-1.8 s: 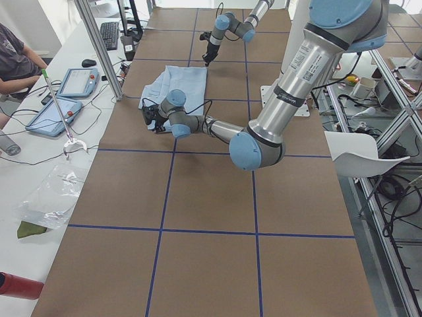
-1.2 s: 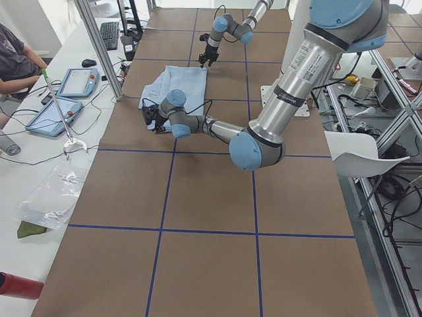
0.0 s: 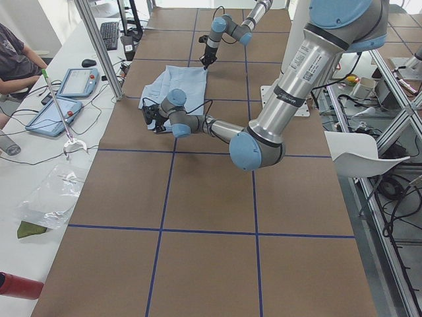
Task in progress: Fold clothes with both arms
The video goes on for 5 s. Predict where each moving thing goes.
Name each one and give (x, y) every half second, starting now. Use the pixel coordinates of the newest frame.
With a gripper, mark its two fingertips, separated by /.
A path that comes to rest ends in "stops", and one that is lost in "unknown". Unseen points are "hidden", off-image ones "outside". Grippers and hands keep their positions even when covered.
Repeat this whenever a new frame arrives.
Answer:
light blue shirt: (177, 94) (194, 87) (216, 81) (227, 80) (228, 82) (228, 83) (229, 84) (226, 85) (221, 88) (214, 93) (207, 99)
robot's left gripper: (154, 130)/(151, 120) (156, 125)/(153, 115) (177, 116)/(173, 106) (208, 111)/(203, 100) (223, 110)/(217, 100) (225, 112)/(219, 103) (224, 115)/(219, 107) (219, 113)/(218, 111) (198, 115)/(198, 115) (158, 115)/(158, 115) (163, 115)/(160, 106)
robot's right gripper: (205, 70)/(205, 70) (225, 65)/(225, 65) (260, 62)/(260, 62) (270, 63)/(272, 60) (243, 59)/(252, 55) (229, 58)/(238, 54) (226, 61)/(235, 57) (225, 61)/(234, 57) (224, 61)/(233, 57) (221, 61)/(230, 58) (220, 67)/(229, 64)

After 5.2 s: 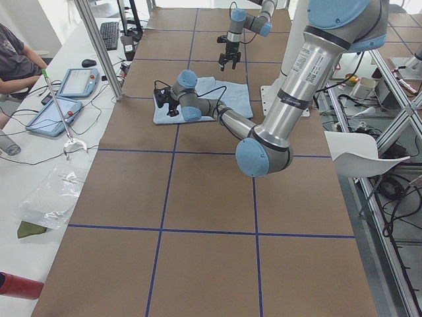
robot's left gripper: (168, 115)/(165, 104) (176, 115)/(172, 104) (177, 116)/(173, 104) (177, 116)/(173, 105) (177, 116)/(173, 105) (177, 116)/(173, 105) (178, 116)/(173, 105) (201, 112)/(196, 101) (239, 113)/(232, 104) (253, 117)/(245, 109) (254, 118)/(248, 111)
robot's right gripper: (223, 72)/(233, 70) (230, 82)/(241, 81) (232, 88)/(243, 86) (236, 89)/(247, 87) (237, 89)/(247, 87) (239, 89)/(245, 88) (242, 88)/(242, 88) (243, 86)/(243, 86) stops

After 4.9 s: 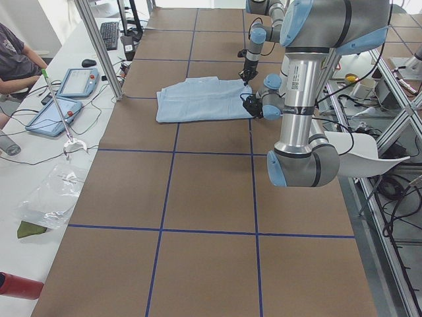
light blue shirt: (204, 101) (204, 101) (200, 100) (196, 99) (191, 98) (186, 98) (184, 99) stops
robot's left gripper: (254, 118)/(248, 111) (251, 115)/(250, 114) (251, 101)/(251, 101) (235, 84)/(235, 84) (209, 86)/(209, 86) (184, 96)/(184, 96) (168, 102)/(168, 102) (157, 112)/(157, 111) (151, 121)/(147, 112) (156, 123)/(152, 108) (166, 134)/(167, 117)
robot's right gripper: (245, 86)/(245, 86) (245, 86)/(245, 86) (244, 83)/(244, 83) (228, 70)/(228, 70) (204, 61)/(204, 61) (182, 66)/(182, 66) (169, 76)/(169, 76) (164, 82)/(164, 82) (148, 76)/(160, 76) (151, 68)/(164, 67) (167, 52)/(176, 49)

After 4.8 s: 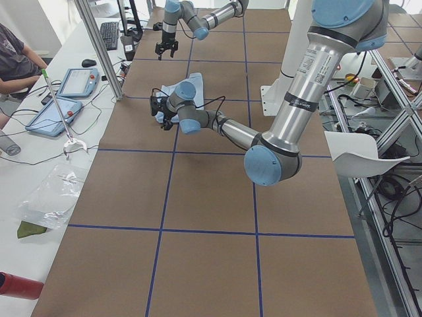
robot's left gripper: (162, 127)/(160, 111) (170, 149)/(176, 132) (161, 185)/(175, 169) (164, 204)/(178, 186) (170, 203)/(182, 184) (175, 204)/(186, 185) (176, 204)/(187, 184) (172, 201)/(184, 182) (171, 201)/(183, 182) (171, 207)/(183, 187) (171, 207)/(183, 188)
robot's right gripper: (160, 61)/(171, 58) (177, 38)/(183, 34) (192, 15)/(194, 10) (202, 7)/(202, 1) (204, 7)/(204, 1) (204, 7)/(204, 1) (204, 7)/(204, 2) (205, 7)/(204, 2) (207, 11)/(206, 6) stops

